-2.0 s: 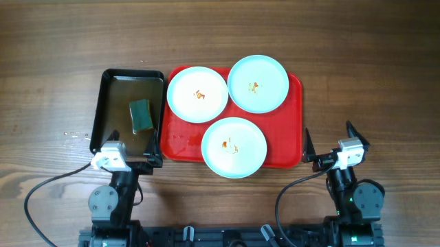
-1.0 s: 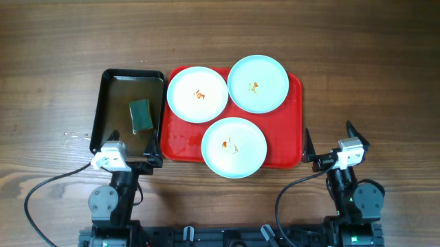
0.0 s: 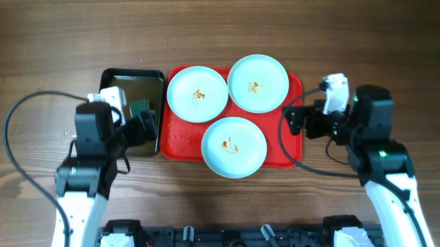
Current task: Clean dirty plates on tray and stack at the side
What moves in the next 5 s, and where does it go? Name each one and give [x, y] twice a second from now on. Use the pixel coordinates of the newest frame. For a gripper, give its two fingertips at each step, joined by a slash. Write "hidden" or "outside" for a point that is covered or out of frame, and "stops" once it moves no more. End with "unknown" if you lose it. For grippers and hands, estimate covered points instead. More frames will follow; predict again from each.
green and yellow sponge: [141, 115] [141, 115] [141, 115] [141, 115] [142, 114] [140, 108] [136, 100] [142, 100] [176, 108] [239, 123] [223, 122]
light blue plate: [234, 148] [234, 148] [238, 145] [235, 132] stops
pale whitish-blue plate: [197, 95] [197, 95] [197, 95] [195, 88] stops
robot's left gripper: [118, 121]/[153, 115] [120, 109]/[155, 103] [126, 115]/[157, 105] [129, 118]/[158, 109] [142, 117]/[149, 114] [139, 99]/[139, 99] [138, 96]/[138, 96] [139, 106]/[139, 106] [185, 99]/[185, 99] [249, 127]/[249, 127] [224, 124]/[224, 124]
robot's right gripper: [283, 108]/[313, 103] [252, 130]/[271, 128] [265, 140]/[267, 140] [265, 136]/[265, 136] stops

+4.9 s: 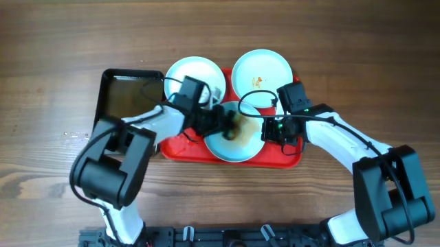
green and yellow sponge: [230, 125] [192, 111] [150, 115] [140, 121] [141, 122] [141, 119] stops
light blue plate: [234, 131] [234, 131] [234, 131] [234, 131] [234, 131] [234, 131] [234, 131] [241, 121] [248, 107] [256, 96] [275, 91]
robot's left gripper: [233, 127]/[233, 127] [197, 112]/[197, 112] [138, 112]/[138, 112] [129, 115]/[153, 112] [142, 117]/[142, 117] [136, 125]/[153, 122] [126, 125]/[158, 120] stops
robot's right gripper: [264, 137]/[264, 137] [264, 137]/[264, 137] [264, 137]/[265, 137] [264, 137]/[265, 137] [264, 137]/[265, 137] [264, 137]/[265, 137] [264, 135]/[264, 135] [279, 114]/[279, 114] [271, 97]/[272, 97] [273, 84]/[274, 84] [282, 87]/[282, 87]

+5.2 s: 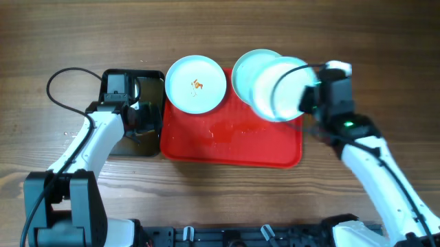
green and yellow sponge: [141, 117] [141, 117] [141, 117] [141, 117] [141, 117] [141, 117] [142, 118] [143, 118] [143, 118] [141, 114] [138, 102]
light blue plate: [283, 89] [336, 109] stops
pale whitish-blue plate: [196, 84] [196, 84] [196, 84] [196, 84] [196, 84] [197, 90] [206, 120] [205, 126] stops
robot's left gripper: [126, 127]/[158, 120] [126, 127]/[158, 120] [126, 127]/[158, 120] [126, 127]/[158, 120] [126, 127]/[158, 120] [126, 127]/[158, 120] [126, 127]/[158, 120] [128, 114]/[158, 107] [136, 117]/[154, 114] [146, 123]/[146, 123] [141, 111]/[141, 111]
robot's right gripper: [314, 90]/[314, 90] [366, 124]/[368, 126] [299, 95]/[318, 100] [222, 95]/[241, 95] [211, 101]/[222, 104] [220, 107]/[222, 108] [234, 130]/[239, 131] [234, 127]/[235, 127] stops

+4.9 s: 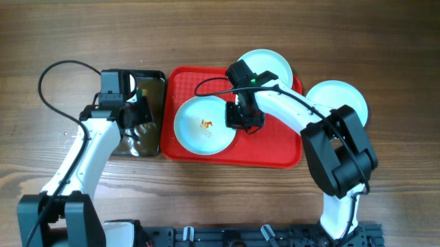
green and yellow sponge: [138, 104] [134, 92] [126, 75] [126, 75] [129, 81] [148, 106] [154, 106] [178, 108] [216, 121] [208, 118] [177, 101]
robot's left gripper: [141, 110]/[141, 110] [136, 95]/[136, 95] [129, 84]/[129, 84] [129, 84]/[129, 84] [131, 87]/[131, 87] [152, 113]/[152, 113] [160, 116]/[160, 116] [176, 106]/[176, 106] [225, 126]/[225, 126] [212, 127]/[212, 127] [177, 107]/[177, 107]

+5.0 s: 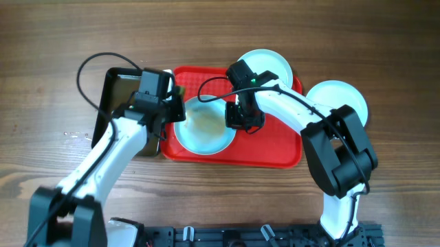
green and yellow sponge: [177, 101] [145, 117] [143, 121] [144, 122] [144, 120] stops
pale whitish-blue plate: [205, 125] [205, 125] [205, 125] [205, 125] [205, 125] [205, 125] [207, 123] [220, 113] [233, 103] [243, 93] [257, 85]
robot's left gripper: [177, 107]/[177, 107] [144, 123]/[146, 123] [129, 116]/[156, 112] [143, 116]/[143, 116] [138, 124]/[154, 122] [130, 123]/[153, 119] [133, 130]/[158, 124] stops
robot's right gripper: [235, 128]/[235, 128] [235, 128]/[235, 128] [235, 128]/[235, 128] [235, 128]/[235, 128] [235, 128]/[235, 128] [235, 128]/[235, 128] [238, 125]/[238, 125] [275, 107]/[275, 107] [282, 97]/[282, 97] [271, 92]/[271, 92] [276, 86]/[276, 86]

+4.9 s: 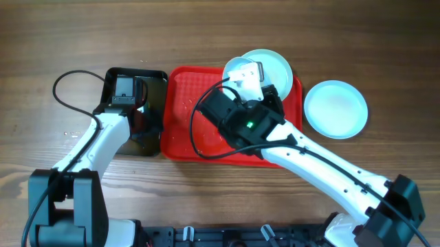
green and yellow sponge: [144, 117] [144, 117] [144, 117] [144, 117] [144, 117] [144, 117] [144, 119] [144, 118] [141, 108] [136, 96] [126, 79]
pale whitish-blue plate: [245, 87] [308, 77] [334, 101] [334, 106] stops
pale mint plate: [262, 78] [262, 78] [262, 78] [262, 78] [262, 78] [243, 102] [227, 114] stops
robot's left gripper: [133, 130]/[158, 124] [133, 130]/[158, 124] [133, 130]/[158, 124] [133, 130]/[158, 124] [133, 130]/[159, 124] [133, 130]/[159, 124] [128, 114]/[158, 107] [143, 121]/[146, 120] [139, 107]/[139, 107] [137, 100]/[137, 100] [127, 82]/[127, 82]
robot's right gripper: [272, 86]/[272, 86] [338, 91]/[339, 91] [363, 118]/[363, 118] [329, 100]/[337, 107] [277, 96]/[292, 103] [271, 115]/[271, 115] [255, 122]/[255, 122] stops

